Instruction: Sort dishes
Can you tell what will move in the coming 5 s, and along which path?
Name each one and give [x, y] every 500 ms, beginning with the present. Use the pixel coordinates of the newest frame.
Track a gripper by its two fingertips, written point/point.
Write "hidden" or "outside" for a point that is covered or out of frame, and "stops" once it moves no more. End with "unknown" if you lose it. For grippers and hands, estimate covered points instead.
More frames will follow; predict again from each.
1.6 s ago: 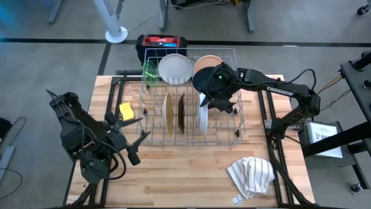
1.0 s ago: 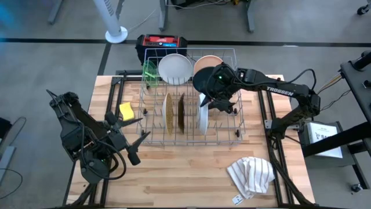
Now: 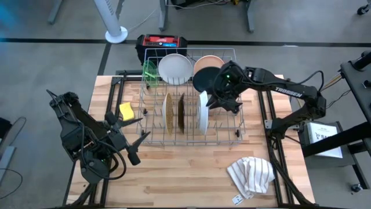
robot's left gripper: [143, 119]/[150, 131] [143, 119]/[150, 131] [147, 124]/[153, 136] [150, 135]/[155, 146] [165, 158]/[166, 169] [164, 156]/[164, 157] [160, 152]/[160, 152] [158, 148]/[158, 148] [159, 146]/[159, 146] [164, 146]/[164, 146] [165, 148]/[165, 148]
robot's right gripper: [209, 109]/[206, 107] [217, 104]/[215, 101] [220, 111]/[219, 109] [220, 132]/[220, 131] [209, 131]/[209, 131] [221, 136]/[221, 136] [220, 119]/[220, 119] [248, 110]/[248, 110] [254, 110]/[254, 110] [254, 105]/[254, 105] [267, 103]/[267, 103]

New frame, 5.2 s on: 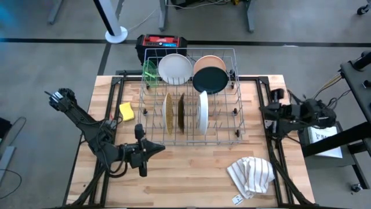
robot's left gripper: [165, 148]/[165, 148] [166, 148]/[166, 148] [162, 135]/[162, 135] [138, 106]/[138, 106] [116, 85]/[116, 85] [114, 78]/[114, 78] [118, 77]/[118, 77] [121, 71]/[121, 71] [116, 71]/[116, 71] stops
robot's right gripper: [259, 108]/[259, 108] [243, 119]/[243, 119] [239, 125]/[239, 125] [239, 125]/[239, 125] [239, 125]/[239, 125] [239, 125]/[239, 125] stops

